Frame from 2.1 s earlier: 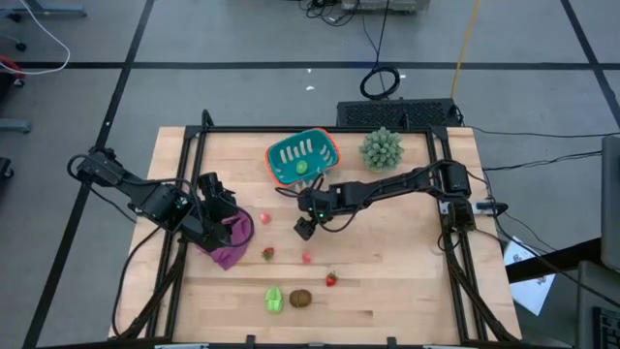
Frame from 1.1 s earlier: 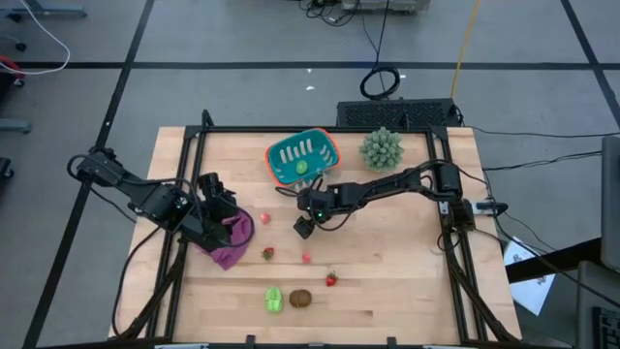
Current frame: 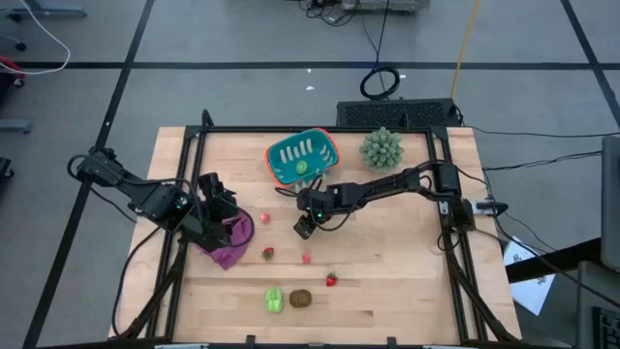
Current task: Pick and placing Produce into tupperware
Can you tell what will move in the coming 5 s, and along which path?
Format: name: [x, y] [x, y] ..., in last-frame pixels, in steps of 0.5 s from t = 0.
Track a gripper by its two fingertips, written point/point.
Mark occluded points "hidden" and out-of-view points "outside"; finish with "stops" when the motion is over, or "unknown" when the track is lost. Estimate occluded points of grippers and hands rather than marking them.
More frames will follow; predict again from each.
green toy pear: hidden hidden hidden [295, 210] [297, 165] [303, 152] [310, 150] [315, 152] [316, 157] stops
robot's left gripper: [237, 194]/[241, 218] [237, 194]/[241, 218] [237, 194]/[241, 218] [236, 194]/[241, 218] [237, 194]/[242, 218] [238, 191]/[244, 215] [238, 185]/[245, 208] stops
robot's right gripper: [300, 224]/[306, 218] [301, 224]/[305, 220] [300, 224]/[304, 220] [294, 216]/[298, 212] [293, 163]/[296, 159] [299, 146]/[303, 141] [311, 153]/[314, 149] [316, 152]/[320, 148] [315, 155]/[319, 150] [311, 156]/[317, 148] [306, 145]/[311, 137]

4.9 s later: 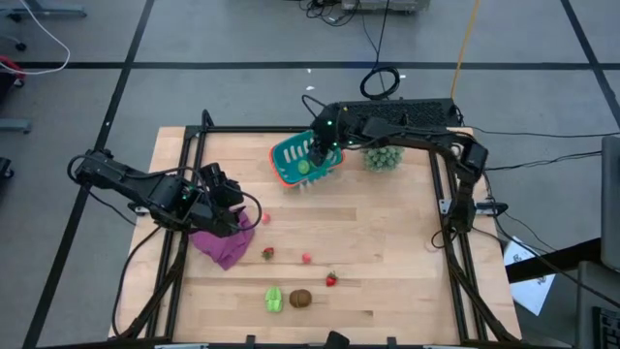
robot's left gripper: [239, 183]/[246, 205] [246, 200]/[252, 222] [258, 204]/[264, 225] [260, 197]/[270, 213] [259, 209]/[268, 225] [261, 204]/[270, 220] [261, 205]/[271, 220] [261, 210]/[270, 226] [262, 210]/[270, 225] [263, 214]/[268, 222] [264, 215]/[268, 222]
robot's right gripper: [307, 147]/[312, 139] [310, 149]/[314, 138] [315, 170]/[317, 157] stops

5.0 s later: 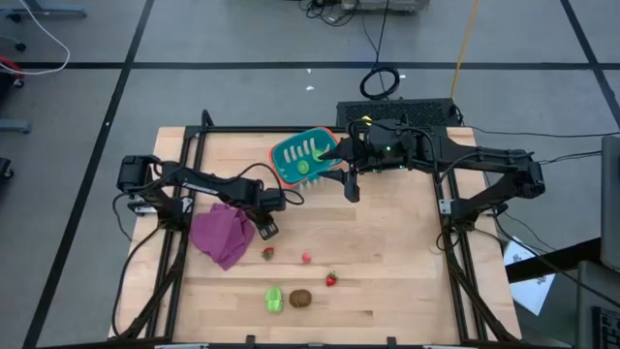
small pink toy fruit: hidden hidden hidden [281, 152] hidden hidden hidden [292, 163] stops
robot's left gripper: [264, 215]/[268, 222] [270, 202]/[274, 209] [274, 161]/[279, 169] [285, 147]/[289, 154] [288, 151]/[292, 157] [287, 151]/[292, 157] [287, 149]/[294, 160] [267, 156]/[274, 169] [251, 210]/[258, 225] [258, 234]/[265, 247] [262, 244]/[268, 257]
robot's right gripper: [318, 173]/[319, 159] [318, 173]/[318, 159] [310, 150]/[311, 133] [312, 131]/[316, 114] [314, 126]/[320, 108] [313, 127]/[318, 109] [313, 127]/[318, 110] [315, 118]/[320, 102] [314, 129]/[318, 114] stops

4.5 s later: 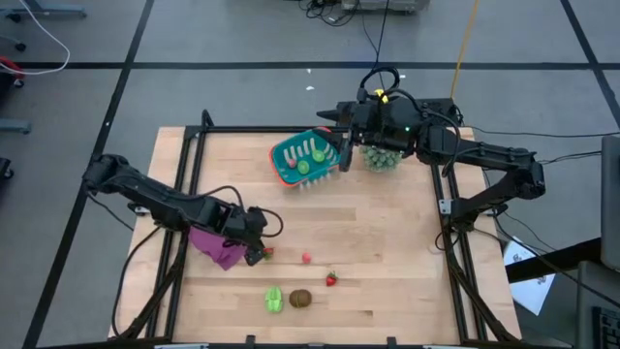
robot's left gripper: [258, 234]/[265, 247] [262, 244]/[268, 257] [266, 246]/[272, 260] [266, 243]/[272, 257] [265, 243]/[271, 257] [266, 244]/[271, 257] [267, 247]/[270, 254] [267, 238]/[270, 247] [270, 193]/[273, 202] [282, 170]/[286, 178] [293, 142]/[297, 149]
robot's right gripper: [314, 128]/[318, 114] [314, 128]/[318, 114] [314, 128]/[318, 114] [314, 128]/[318, 114] [314, 129]/[318, 114] [314, 129]/[318, 114] [314, 129]/[318, 114] [313, 128]/[318, 114] [314, 122]/[318, 108] [334, 105]/[340, 89] [331, 112]/[336, 96]

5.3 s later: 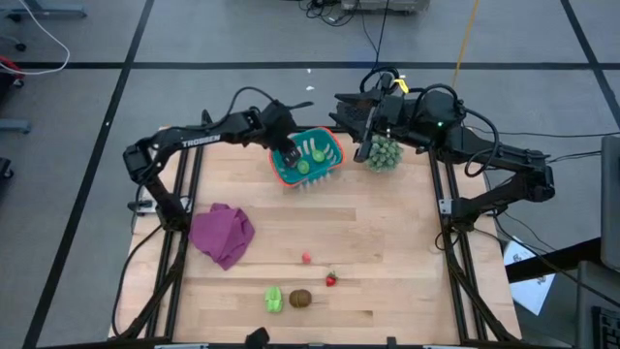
robot's left gripper: [291, 142]/[296, 148] [294, 144]/[298, 150] [290, 152]/[295, 157] [292, 155]/[297, 161] [293, 155]/[298, 161] [294, 149]/[302, 159] [277, 144]/[284, 156] [255, 191]/[263, 205] [261, 252]/[268, 267] [269, 286]/[274, 301] [268, 295]/[277, 307]
robot's right gripper: [331, 112]/[336, 96] [329, 116]/[334, 100] [329, 119]/[333, 103] [328, 121]/[333, 106] [328, 121]/[333, 106] [328, 121]/[333, 105] [328, 123]/[332, 108] [332, 143]/[335, 129] [334, 141]/[338, 128] stops

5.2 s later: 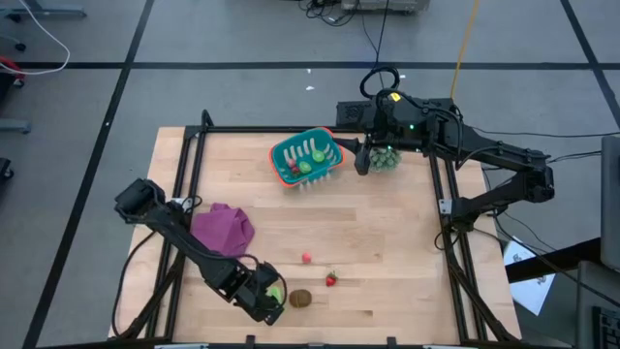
light green toy cabbage: [274, 300] [275, 298] [275, 297] hidden hidden [251, 282] [249, 283] [245, 284] [241, 285] stops
robot's left gripper: [266, 297]/[275, 308] [265, 298]/[276, 308] [267, 296]/[278, 306] [270, 294]/[281, 304] [268, 294]/[279, 304] [264, 280]/[274, 290] [263, 258]/[273, 269] [254, 271]/[265, 282] [238, 287]/[250, 296] [224, 290]/[239, 297] [229, 287]/[243, 294]

